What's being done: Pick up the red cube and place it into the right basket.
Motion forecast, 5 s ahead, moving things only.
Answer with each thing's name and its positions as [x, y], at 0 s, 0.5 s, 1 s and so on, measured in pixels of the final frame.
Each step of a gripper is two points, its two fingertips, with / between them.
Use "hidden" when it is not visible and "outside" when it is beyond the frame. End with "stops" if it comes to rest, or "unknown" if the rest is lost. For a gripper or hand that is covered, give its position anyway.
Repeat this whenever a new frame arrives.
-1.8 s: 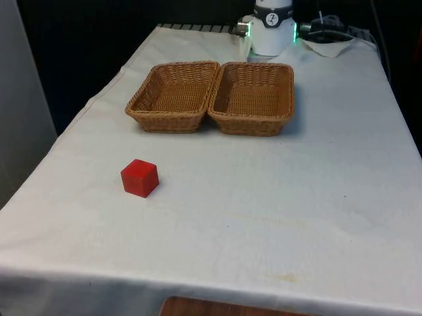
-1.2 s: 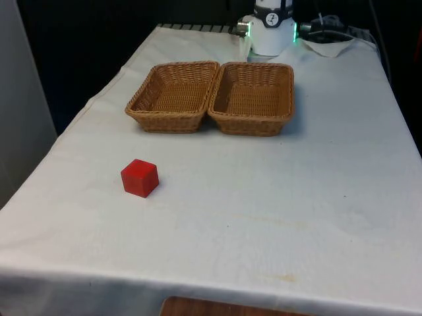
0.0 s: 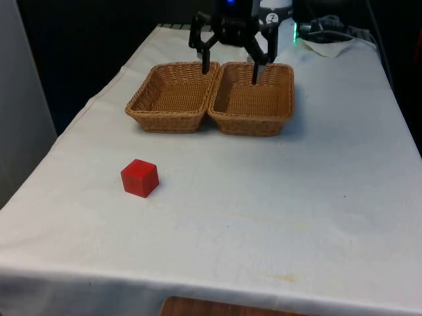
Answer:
red cube: [140, 178] [140, 178] [140, 178] [140, 178] [140, 178] [140, 178] [138, 178] [137, 172] [139, 147] [142, 116] [145, 92]
black two-finger gripper: [205, 73]/[254, 84] [185, 97]/[231, 109] [163, 120]/[206, 134] [143, 140]/[185, 153] [130, 158]/[171, 170] [118, 169]/[161, 180] [123, 173]/[152, 183] [124, 167]/[149, 177] [126, 142]/[151, 151] [129, 112]/[154, 120] [133, 88]/[158, 96]

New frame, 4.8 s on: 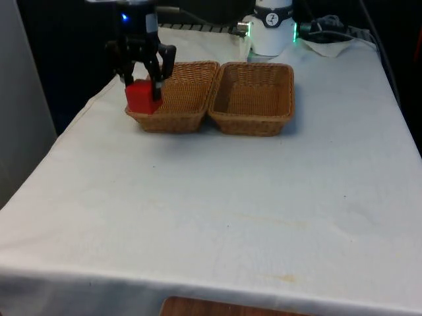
red cube: [143, 96] [148, 87] [153, 77] [161, 79] [170, 85] [176, 88] [177, 94] [177, 98] stops
black two-finger gripper: [131, 92]/[156, 100] [136, 83]/[161, 90] [141, 73]/[165, 79] [150, 75]/[173, 81] [160, 81]/[182, 87] [165, 84]/[187, 90] [162, 84]/[192, 89] [161, 81]/[197, 86] [167, 81]/[205, 84] [175, 81]/[216, 84] [178, 82]/[220, 83]

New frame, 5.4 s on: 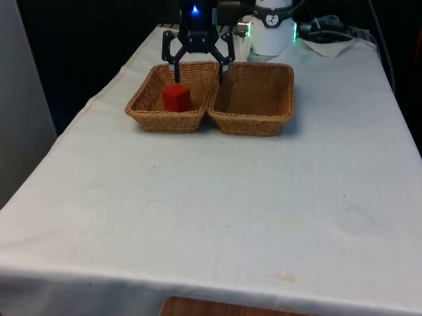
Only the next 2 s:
black two-finger gripper: [177, 82]/[220, 83] [182, 85]/[228, 85] [187, 89]/[233, 91] [185, 92]/[232, 97] [184, 94]/[231, 101]

